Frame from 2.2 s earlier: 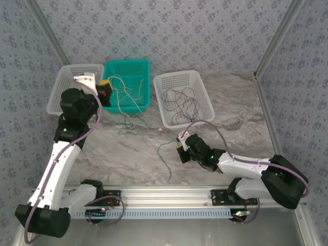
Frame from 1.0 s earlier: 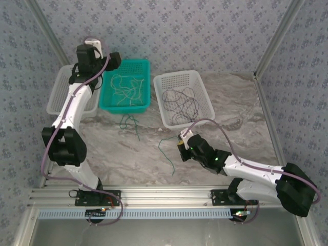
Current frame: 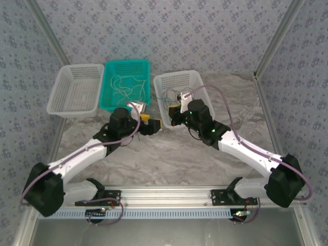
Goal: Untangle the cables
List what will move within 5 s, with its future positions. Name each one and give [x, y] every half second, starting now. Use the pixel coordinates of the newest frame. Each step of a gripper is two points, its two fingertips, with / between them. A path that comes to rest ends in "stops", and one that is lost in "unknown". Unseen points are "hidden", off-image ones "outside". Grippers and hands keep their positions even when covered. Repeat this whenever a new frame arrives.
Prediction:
green cable: [161, 100] [161, 96] [139, 84] [102, 59] [85, 81] [81, 91] [79, 91] stops
green cable: [130, 124] [130, 124] [130, 124] [130, 124] [130, 124] [130, 124] [130, 124] [130, 124] [130, 123] [133, 122] [141, 114]
robot's left gripper: [150, 117]/[161, 121] [142, 106]/[142, 106] [124, 94]/[124, 94] [78, 70]/[78, 70] [55, 87]/[55, 87] [55, 100]/[59, 93] [105, 102]/[111, 96] [130, 135]/[138, 130] [139, 131]/[139, 131] [141, 122]/[141, 122] [141, 125]/[141, 125]
robot's right gripper: [169, 108]/[169, 108] [181, 107]/[181, 107] [178, 112]/[179, 112] [172, 108]/[190, 96] [177, 113]/[195, 104] [176, 114]/[194, 105] [172, 115]/[190, 107] [169, 111]/[186, 106] [169, 110]/[187, 104] [167, 108]/[184, 102] [159, 101]/[173, 99]

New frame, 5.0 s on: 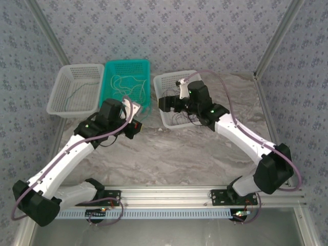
green cable: [141, 114] [141, 113] [140, 113] [127, 110] [105, 106] [80, 95] [65, 82] [72, 81] [78, 90] [81, 94] [80, 94]
robot's left gripper: [141, 125]/[141, 125] [138, 122]/[138, 122] [138, 121]/[138, 121] [119, 112]/[119, 112] [105, 113]/[105, 113] [81, 87]/[81, 87] [49, 85]/[49, 85] [63, 85]/[64, 85] [65, 105]/[78, 95] [73, 93]/[90, 83] [99, 125]/[118, 125]
robot's right gripper: [159, 101]/[173, 99] [145, 110]/[154, 111] [148, 110]/[149, 110] [185, 103]/[186, 103] [190, 105]/[190, 105] [171, 99]/[183, 98] [175, 101]/[187, 100] [175, 101]/[187, 101] [176, 101]/[188, 101] [192, 96]/[206, 98] [228, 112]/[246, 120]

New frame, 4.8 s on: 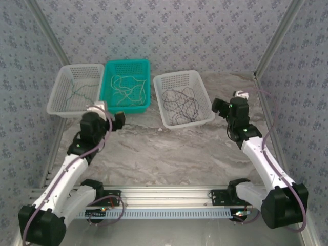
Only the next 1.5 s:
robot's left gripper: [101, 114]/[120, 112] [95, 123]/[114, 122] [90, 123]/[107, 120] [92, 120]/[109, 118]
robot's right gripper: [218, 101]/[235, 107] [225, 119]/[243, 123] [222, 118]/[239, 120] [220, 118]/[237, 119]

